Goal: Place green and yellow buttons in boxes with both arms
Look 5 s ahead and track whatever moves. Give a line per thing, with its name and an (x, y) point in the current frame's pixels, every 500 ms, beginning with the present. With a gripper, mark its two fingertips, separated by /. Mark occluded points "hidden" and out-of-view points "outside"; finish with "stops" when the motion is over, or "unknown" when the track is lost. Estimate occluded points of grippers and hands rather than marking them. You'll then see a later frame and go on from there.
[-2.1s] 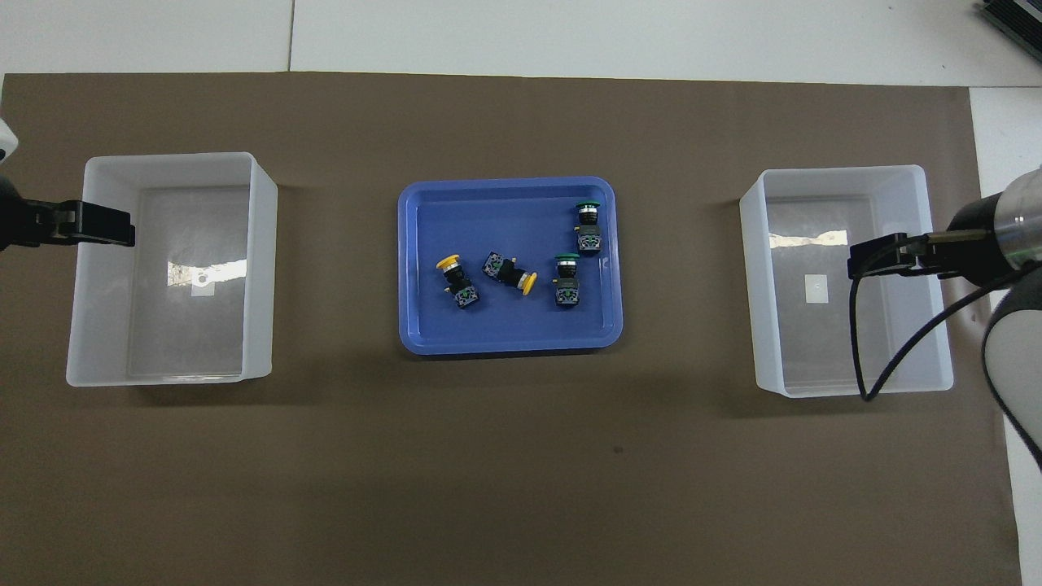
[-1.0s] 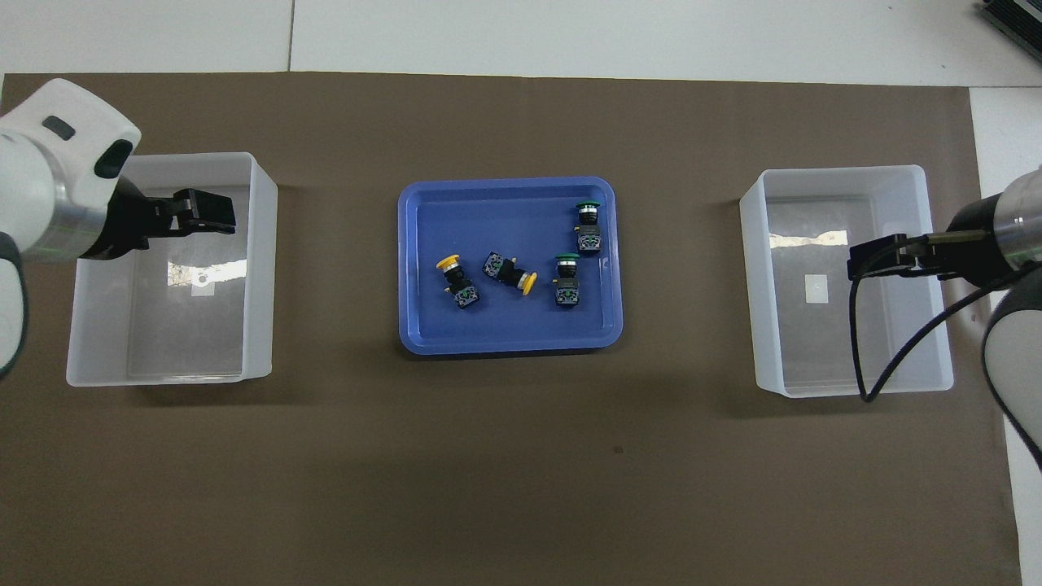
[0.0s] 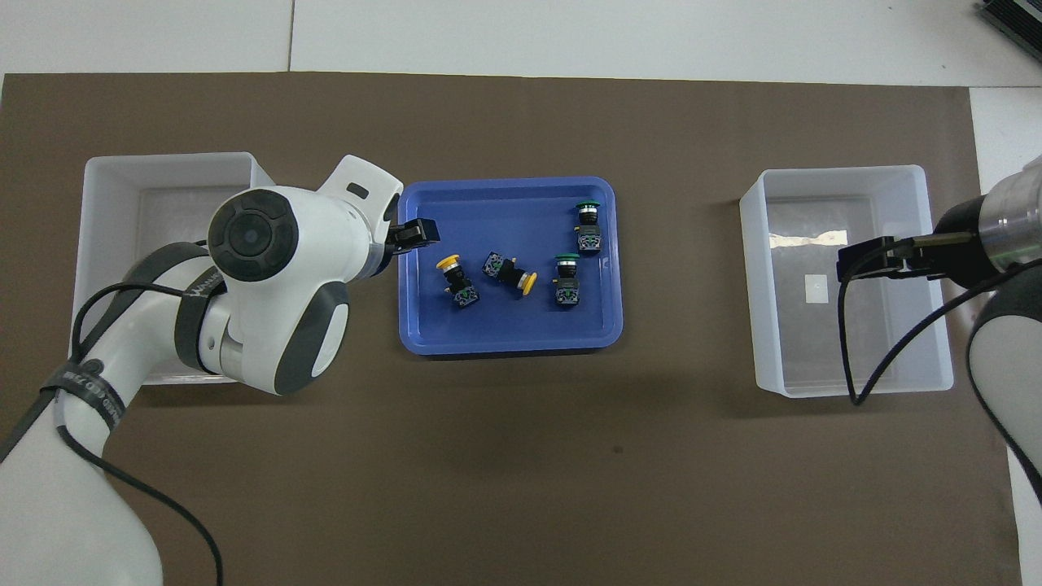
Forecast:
yellow push button: (458, 282) (458, 282) (458, 282) (458, 282) (457, 282) (453, 276) (422, 253) (321, 223) (220, 228) (191, 257) (217, 273)
green push button: (567, 280) (567, 280) (567, 280) (567, 280) (567, 280) (567, 280) (567, 280) (567, 280) (567, 280) (573, 275) (614, 250)
robot's left gripper: (419, 236)/(362, 254) (469, 268)/(420, 280) (459, 266)/(431, 274) (469, 259)/(431, 270) (466, 261)/(438, 269) (463, 262)/(442, 267) (442, 234)/(420, 241) (328, 193)/(303, 203) (212, 197)/(184, 203) (203, 239)/(178, 242) (227, 256)/(204, 259)
robot's right gripper: (928, 269)/(845, 271) (927, 267)/(844, 269) (918, 269)/(835, 272) (917, 271)/(835, 273) (856, 255)/(778, 261) (717, 270)/(644, 274) (651, 268)/(587, 271) (628, 277)/(569, 281) (601, 284)/(549, 289) (577, 290)/(545, 293) (622, 266)/(596, 266)

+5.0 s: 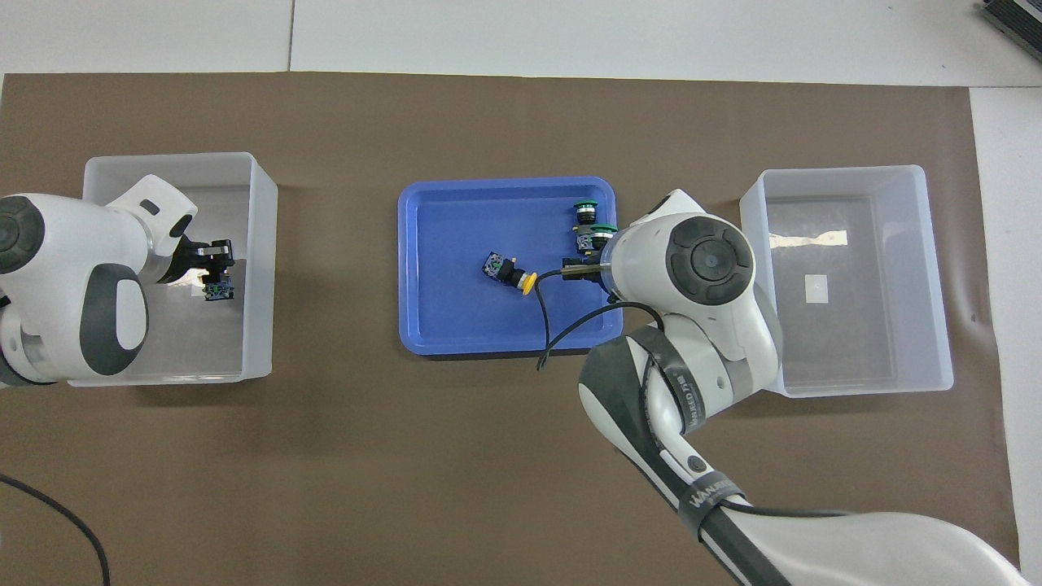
yellow push button: (510, 273) (510, 273) (510, 273) (510, 273) (510, 273) (510, 273) (510, 273) (510, 273) (510, 275) (507, 280) (467, 251)
green push button: (601, 252) (736, 228) (832, 259) (833, 280) (815, 289) hidden (811, 291) stops
robot's left gripper: (225, 256)/(202, 259) (230, 239)/(187, 245) (209, 187)/(142, 194) (346, 181)/(288, 211) (429, 193)/(386, 238) (496, 224)/(469, 274) (500, 233)/(480, 283) (516, 244)/(496, 293) (514, 250)/(496, 295) (510, 262)/(500, 288) (470, 238)/(460, 263)
robot's right gripper: (613, 268)/(587, 268) (751, 243)/(723, 239) (863, 271)/(837, 270) (837, 300)/(812, 300) (850, 285)/(797, 286) (831, 217)/(768, 222) (728, 184)/(665, 184) (649, 187)/(591, 187) (613, 203)/(568, 205) (603, 215)/(560, 219) (597, 221)/(562, 224)

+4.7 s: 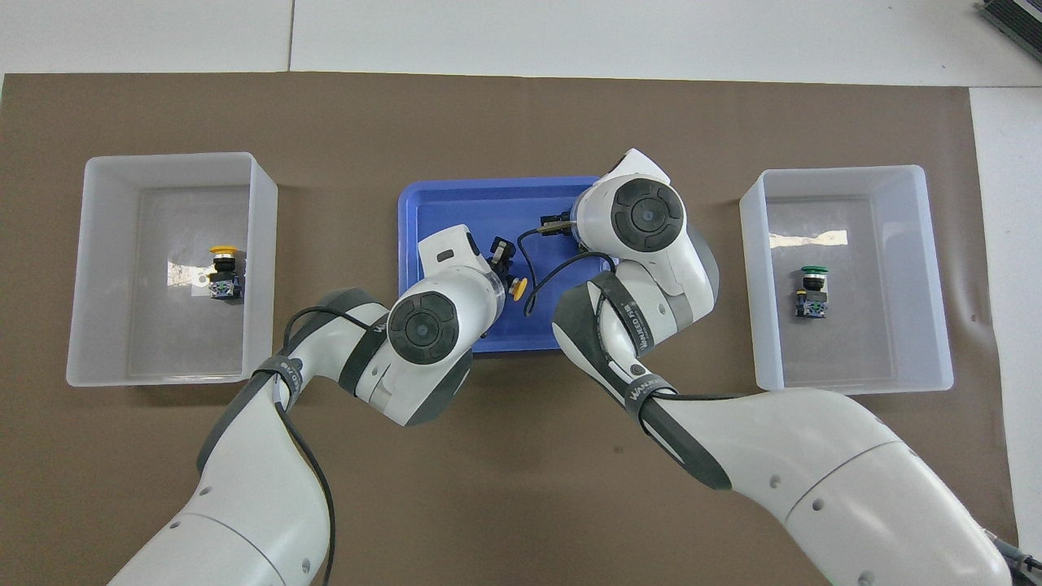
yellow push button: (502, 278) (441, 230) (362, 186) (250, 195) (148, 210) (150, 240) (164, 265) (176, 272) stops
green push button: hidden (586, 221) (665, 197) (802, 243) (863, 277) (850, 276) (840, 274) stops
robot's left gripper: (505, 259)/(495, 284) (444, 212)/(433, 238) (367, 165)/(355, 194) (254, 166)/(233, 192) (161, 191)/(131, 206) (145, 230)/(114, 238) (180, 260)/(150, 264) (191, 260)/(134, 265) (153, 233)/(86, 237) (145, 239)/(70, 239) (185, 236)/(106, 230)
robot's right gripper: (600, 218)/(558, 223) (593, 216)/(570, 218) (676, 191)/(649, 189) (843, 233)/(814, 232) (876, 274)/(850, 275) (857, 267)/(832, 268) (860, 266)/(821, 269) (894, 244)/(833, 248) (953, 209)/(877, 206) (939, 193)/(856, 188) (942, 196)/(860, 190)

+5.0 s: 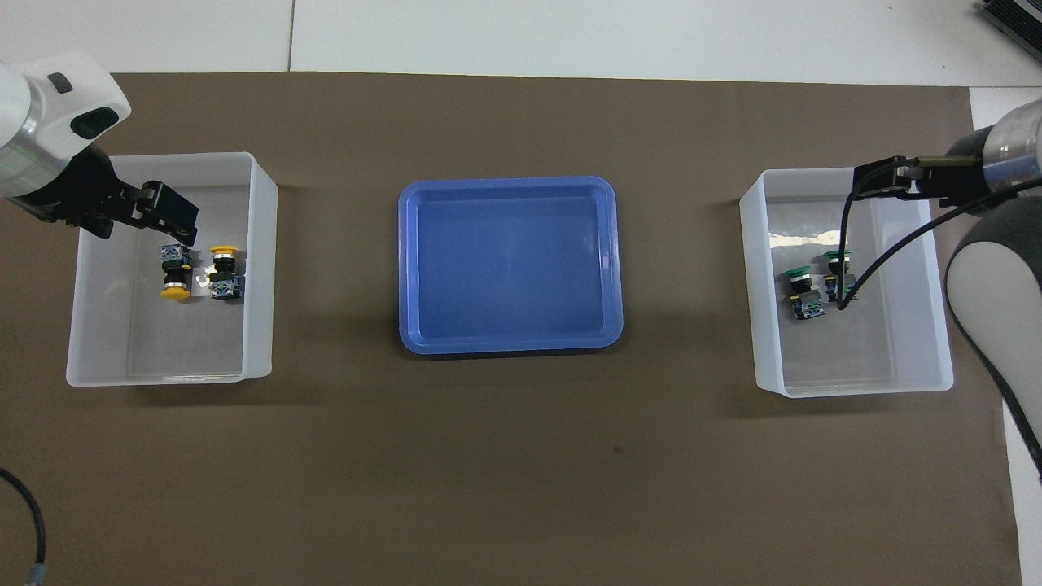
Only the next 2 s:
robot's left gripper: (186, 236)/(107, 230) (185, 282)/(102, 275) (143, 301)/(59, 294) (137, 294)/(52, 287) (131, 285)/(45, 278)
robot's right gripper: (943, 196)/(861, 190) (949, 221)/(862, 218) (979, 267)/(890, 263) (969, 273)/(883, 269) (955, 258)/(868, 256)

